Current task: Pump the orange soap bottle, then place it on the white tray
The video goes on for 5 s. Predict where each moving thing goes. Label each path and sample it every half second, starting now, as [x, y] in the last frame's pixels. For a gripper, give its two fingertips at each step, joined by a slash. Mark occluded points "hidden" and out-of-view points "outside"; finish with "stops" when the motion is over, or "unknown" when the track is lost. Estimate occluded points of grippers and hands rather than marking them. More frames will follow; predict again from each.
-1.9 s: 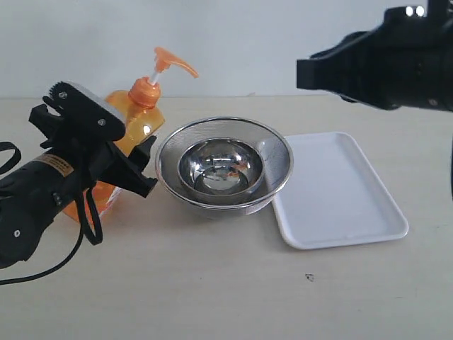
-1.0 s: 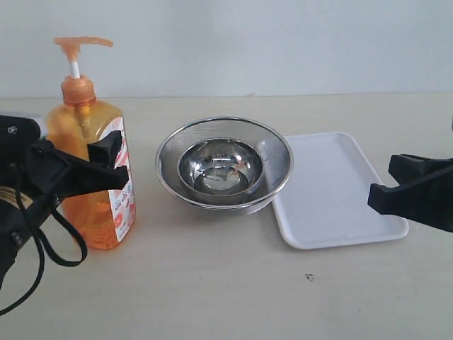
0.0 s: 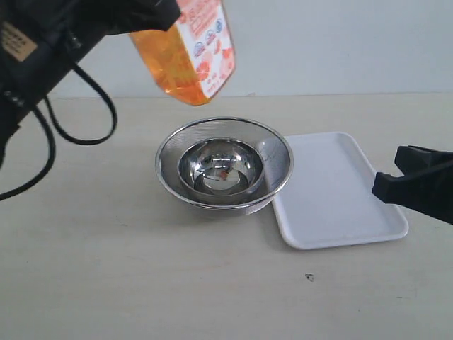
orange soap pump bottle: [173, 25] [331, 71] [355, 113] [353, 130] [353, 130] [348, 140] stops
robot's left gripper: outside [318, 22]/[370, 37] [346, 75]/[393, 94] [343, 93]/[388, 113] [343, 94]/[387, 114] [341, 100]/[385, 120] [340, 95]/[390, 117] [337, 95]/[386, 120] [329, 94]/[392, 125] [318, 109]/[381, 143] [295, 109]/[359, 147]
robot's right gripper: [402, 153]/[402, 153] outside outside outside outside outside outside outside outside stops

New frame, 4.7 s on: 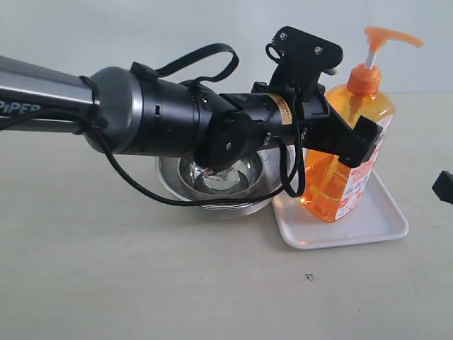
robot's left gripper: [315, 98]/[380, 133] [263, 119]/[326, 163] [174, 129]/[242, 178] [186, 173]/[192, 178] [212, 135]/[215, 137] [244, 109]/[245, 111] [278, 108]/[278, 109] [305, 116]/[306, 117] [310, 103]/[311, 105] [323, 119]/[324, 121] [321, 135]/[322, 136]
robot's right gripper: outside outside outside outside [436, 157]/[436, 157] [417, 154]/[417, 154] [393, 128]/[393, 128] [395, 126]/[395, 126] [395, 128]/[395, 128] [396, 126]/[396, 126] [376, 125]/[376, 125]

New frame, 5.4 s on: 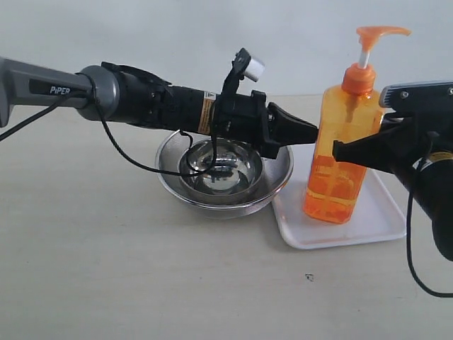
orange soap pump bottle: [345, 143] [349, 138] [349, 133] stops
robot's left gripper: [322, 134]/[323, 135] [325, 126]/[327, 127] [329, 119]/[330, 121] [313, 120]/[314, 121] [269, 99]/[270, 101] [176, 117]/[178, 120] [136, 153]/[137, 157] [133, 142]/[133, 147] outside outside outside
robot's right gripper: [376, 122]/[376, 122] [374, 106]/[374, 106] [382, 110]/[382, 110] [397, 117]/[397, 117] [421, 154]/[421, 154] outside stops

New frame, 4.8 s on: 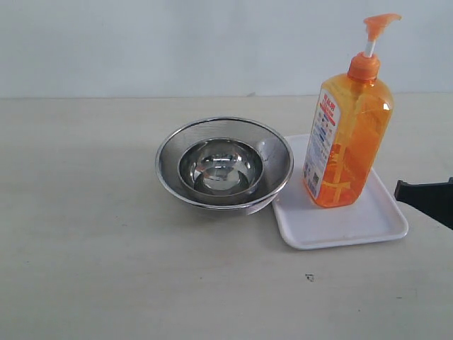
robot's right gripper: outside outside outside outside outside [452, 183]/outside [452, 184]/[452, 184] [444, 174]/[444, 174] outside outside outside

